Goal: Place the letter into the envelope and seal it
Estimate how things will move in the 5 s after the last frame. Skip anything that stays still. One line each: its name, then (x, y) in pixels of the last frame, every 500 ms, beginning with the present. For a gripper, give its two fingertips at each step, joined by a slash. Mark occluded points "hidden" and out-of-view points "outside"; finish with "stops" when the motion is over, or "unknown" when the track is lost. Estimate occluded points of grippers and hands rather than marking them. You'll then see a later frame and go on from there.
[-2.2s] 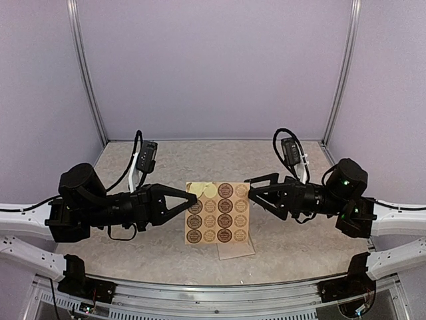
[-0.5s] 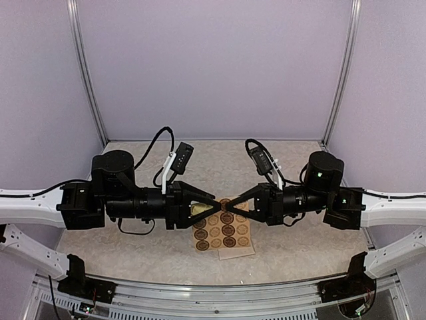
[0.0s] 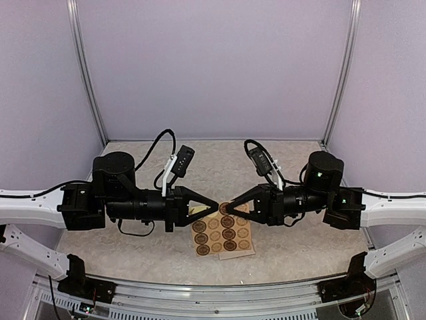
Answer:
robot's left gripper: (217, 206)/(218, 207) (217, 207)/(218, 209) (209, 208)/(209, 208) (216, 211)/(216, 212) (219, 213)/(219, 214) (202, 197)/(205, 205) (212, 204)/(216, 213) (215, 205)/(217, 211) (217, 208)/(217, 209) stops
robot's right gripper: (227, 209)/(226, 208) (223, 211)/(223, 211) (224, 210)/(224, 210) (223, 218)/(223, 217) (222, 220)/(222, 220) (226, 216)/(225, 216) (226, 216)/(225, 216) (225, 217)/(224, 217) (224, 219)/(223, 217) (222, 216)/(221, 216) (222, 212)/(222, 211)

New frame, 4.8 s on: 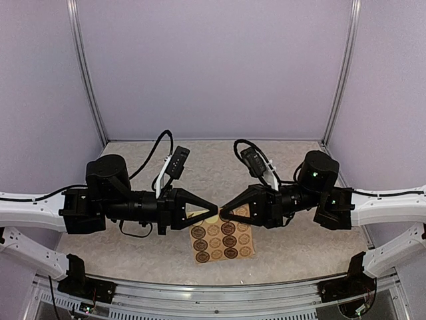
sheet of round stickers: (221, 233) (220, 233) (220, 233) (227, 237) (232, 236) (229, 232) (228, 224) (227, 223) (230, 229) (235, 235) (237, 237)
round brown seal sticker: (226, 214) (225, 214) (225, 215) (230, 218) (233, 218) (232, 213) (235, 204) (234, 203) (238, 209) (244, 214) (247, 217)
robot's left gripper: (217, 209)/(217, 210) (215, 209)/(215, 209) (215, 209)/(215, 209) (223, 210)/(223, 211) (229, 210)/(229, 210) (229, 206)/(229, 208) (190, 175)/(192, 183) (219, 201)/(222, 206) (209, 189)/(220, 197) (221, 200)/(226, 214) (228, 221)/(228, 221)
robot's right gripper: (221, 213)/(221, 213) (222, 214)/(222, 213) (222, 216)/(222, 215) (226, 219)/(226, 219) (230, 219)/(230, 218) (230, 213)/(229, 213) (233, 202)/(233, 202) (230, 201)/(230, 201) (233, 209)/(233, 208) (244, 213)/(244, 213) (248, 217)/(247, 216)

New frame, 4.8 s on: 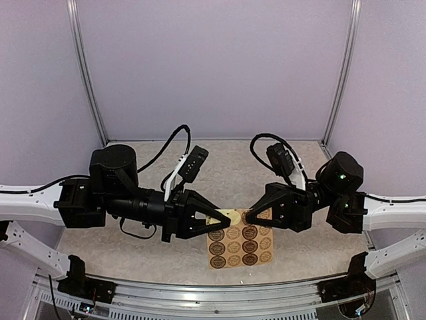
sheet of round stickers: (239, 238) (235, 236) (231, 232) (229, 224) (230, 206) (229, 203) (230, 205) (233, 208) (235, 208) (238, 206) (242, 206)
round brown seal sticker: (248, 217) (244, 216) (239, 212) (236, 204) (234, 188) (232, 185) (232, 186) (233, 190) (235, 191) stops
robot's left gripper: (229, 218)/(229, 222) (222, 220)/(222, 221) (218, 217)/(218, 218) (220, 215)/(220, 216) (192, 172)/(201, 178) (225, 188)/(231, 193) (228, 182)/(234, 187) (231, 181)/(236, 184) (234, 187)/(238, 191) (236, 188)/(238, 191) (238, 189)/(239, 190)
robot's right gripper: (247, 216)/(247, 216) (252, 216)/(241, 211) (252, 208)/(243, 201) (245, 206)/(245, 206) (245, 185)/(245, 185) (240, 188)/(240, 188) (240, 191)/(240, 191) (238, 195)/(238, 195) stops

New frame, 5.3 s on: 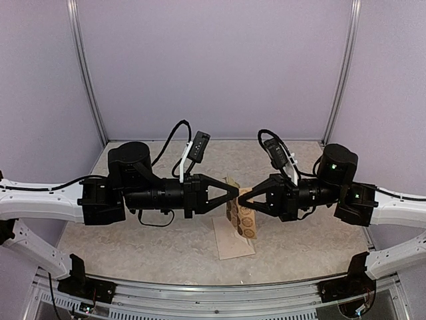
sheet of round stickers: (240, 209) (234, 210) (230, 207) (231, 208) (233, 209) (231, 211) (229, 210) (228, 209) (232, 209) (231, 211) (230, 212)

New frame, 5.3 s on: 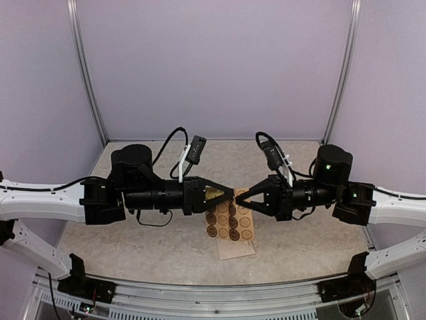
sheet of round stickers: (230, 213) (231, 214) (228, 212) (227, 212) (226, 209) (249, 203) (275, 203) (282, 214) (280, 218) stops
round brown seal sticker: (232, 195) (232, 196) (228, 195) (228, 196) (224, 193) (218, 193) (216, 198) (218, 211) (224, 219) (229, 221) (229, 218)
robot's left gripper: (231, 192)/(232, 192) (230, 193)/(231, 194) (224, 193)/(225, 194) (220, 193)/(224, 194) (220, 193)/(221, 194) (214, 190)/(216, 190) (211, 195)/(213, 195) (211, 209)/(213, 211) (222, 217)/(222, 219) (227, 221)/(227, 222) (225, 212)/(225, 213)
robot's right gripper: (236, 200)/(236, 200) (236, 201)/(236, 201) (236, 200)/(236, 200) (236, 200)/(236, 200) (236, 196)/(236, 196) (243, 186)/(243, 186) (286, 192)/(286, 192) (293, 182)/(307, 187) (275, 194)/(269, 183) (243, 218)/(231, 205) (238, 219)/(230, 212)

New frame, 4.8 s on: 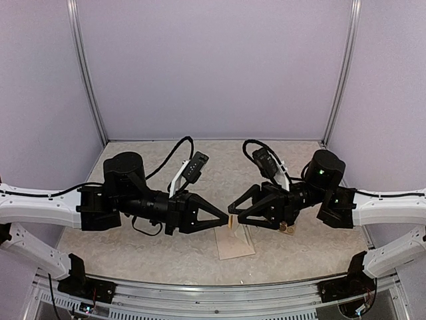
round brown seal sticker: (230, 221) (226, 211) (226, 213) (223, 210) (218, 205) (220, 205) (223, 210) (226, 218) (231, 228) (230, 233) (230, 234)
robot's left gripper: (227, 218)/(227, 219) (220, 208)/(220, 208) (219, 210)/(219, 210) (216, 204)/(216, 204) (213, 205)/(214, 206) (217, 202)/(218, 202) (220, 208)/(220, 208) (224, 215)/(224, 215) (228, 227)/(228, 227) (226, 232)/(226, 232) (227, 234)/(228, 234)
robot's right gripper: (239, 219)/(230, 210) (238, 219)/(231, 213) (238, 218)/(231, 212) (237, 211)/(233, 205) (254, 209)/(257, 209) (255, 228)/(258, 229) (244, 231)/(245, 231) (241, 237)/(243, 237) stops

